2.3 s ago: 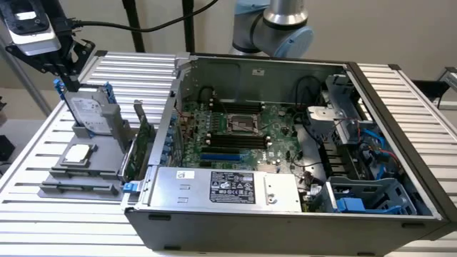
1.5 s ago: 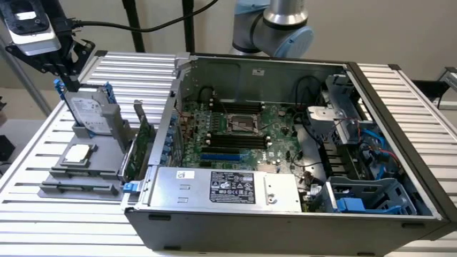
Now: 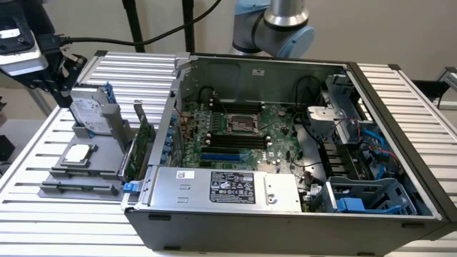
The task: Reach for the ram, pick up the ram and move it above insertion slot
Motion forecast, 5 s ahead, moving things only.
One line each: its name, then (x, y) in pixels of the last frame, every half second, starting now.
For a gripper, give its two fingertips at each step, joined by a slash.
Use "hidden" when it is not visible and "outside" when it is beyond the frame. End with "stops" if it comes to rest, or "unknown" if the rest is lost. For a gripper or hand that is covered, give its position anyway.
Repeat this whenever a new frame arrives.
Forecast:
gripper: (68, 104)/(67, 104) (63, 111)/(63, 111) (58, 118)/(58, 118) (53, 125)/(53, 125) (50, 128)/(49, 128) stops

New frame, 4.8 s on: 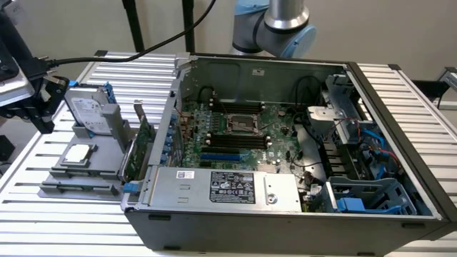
gripper: (50, 129)/(49, 129) (50, 129)/(50, 130) (50, 130)/(50, 130) (51, 131)/(50, 131) (51, 132)/(51, 132) (52, 133)/(51, 133) (52, 134)/(52, 135) (53, 136)/(53, 136) (54, 137)/(54, 138) (55, 139)/(55, 139) (56, 141)/(55, 141)

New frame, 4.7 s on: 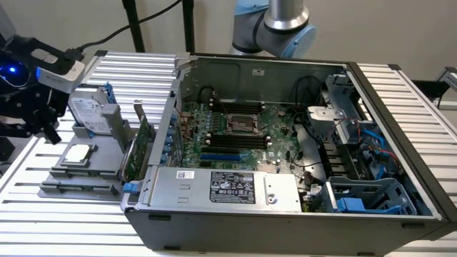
gripper: (55, 140)/(55, 140) (56, 141)/(56, 142) (57, 143)/(57, 143) (58, 144)/(58, 145) (59, 146)/(58, 146) (58, 147)/(58, 147) (57, 150)/(56, 150) (59, 147)/(52, 156) (61, 147)/(53, 159) (63, 150)/(55, 162) (65, 153)/(58, 166)

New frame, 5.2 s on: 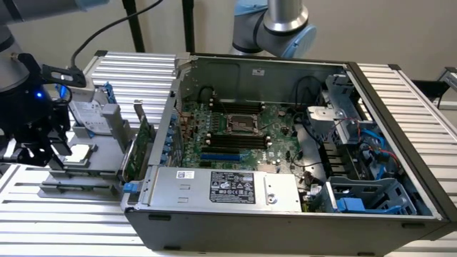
gripper: (66, 155)/(59, 167) (68, 158)/(61, 170) (70, 161)/(63, 173) (72, 165)/(65, 177) (75, 168)/(68, 180) (78, 171)/(72, 182) (80, 173)/(73, 185) (82, 176)/(75, 188) (83, 178)/(77, 190) (83, 181)/(77, 192) (83, 182)/(77, 194)

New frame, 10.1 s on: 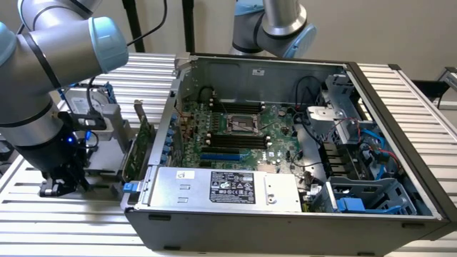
green RAM stick: (79, 187) (79, 187) (78, 188) (77, 188) (77, 188) (76, 188) (74, 185) (71, 182) (68, 177) (65, 171) (63, 166)
gripper: (82, 188)/(82, 190) (82, 188)/(81, 190) (81, 189)/(81, 191) (81, 190)/(80, 192) (80, 190)/(80, 191) (80, 189)/(79, 190) (79, 187)/(78, 189) (77, 184)/(76, 186) (73, 178)/(72, 180) (69, 171)/(68, 173) (68, 164)/(67, 166)

